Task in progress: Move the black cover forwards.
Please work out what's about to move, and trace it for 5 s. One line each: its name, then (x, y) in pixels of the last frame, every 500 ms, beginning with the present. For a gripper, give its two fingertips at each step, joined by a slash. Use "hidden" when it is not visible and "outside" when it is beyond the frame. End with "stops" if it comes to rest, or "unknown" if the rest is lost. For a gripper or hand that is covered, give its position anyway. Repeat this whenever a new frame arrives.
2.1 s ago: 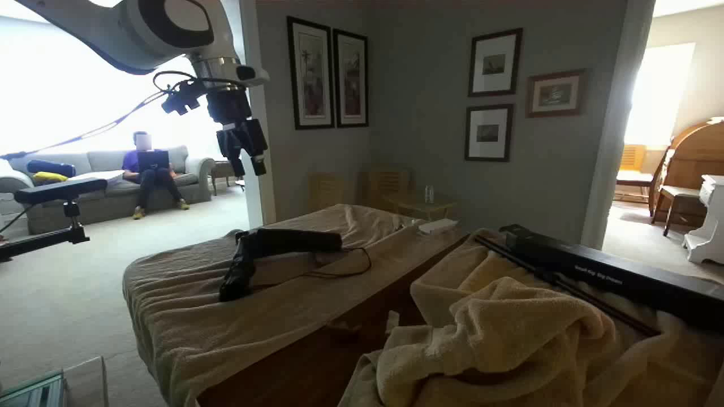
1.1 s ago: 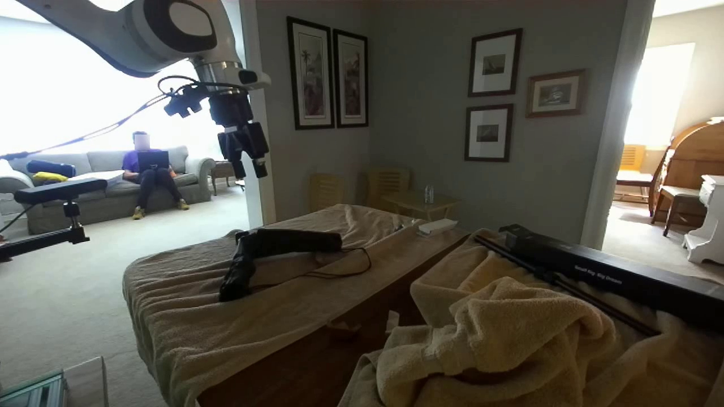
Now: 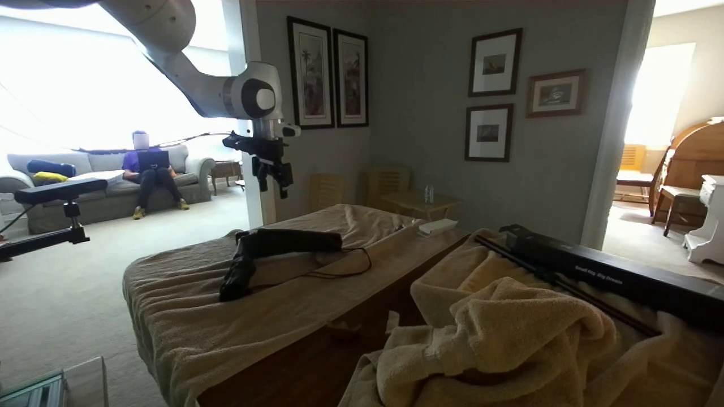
black cover: (269, 250) (269, 250) (269, 250) (269, 250) (269, 250) (269, 249) (266, 247) (257, 244) (239, 245) (224, 254) (212, 261)
gripper: (284, 198)/(265, 192) (287, 213)/(276, 202) (285, 217)/(275, 205) (299, 230)/(292, 217) (310, 236)/(308, 221) (310, 250)/(310, 238) (300, 232)/(300, 229) (292, 227)/(292, 227) (258, 224)/(258, 223) (227, 229)/(227, 228) (219, 250)/(219, 250)

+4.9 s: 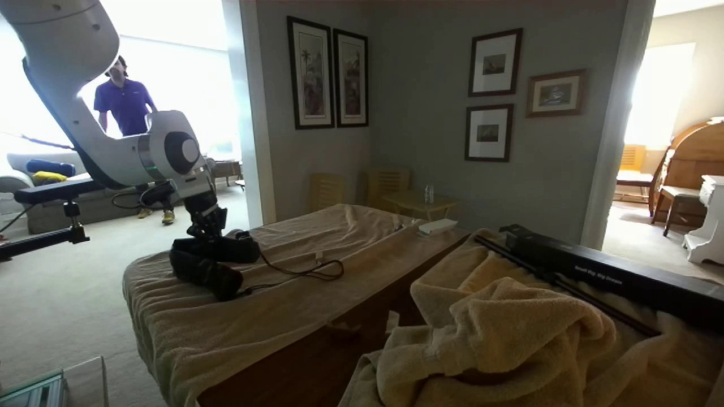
gripper: (219, 247)/(219, 246) (219, 267)/(219, 266) (229, 270)/(239, 260) (215, 241)/(234, 220) (136, 231)/(161, 211) (146, 217)/(172, 201) (144, 218)/(170, 202) (159, 223)/(189, 208) (155, 230)/(188, 214) stops

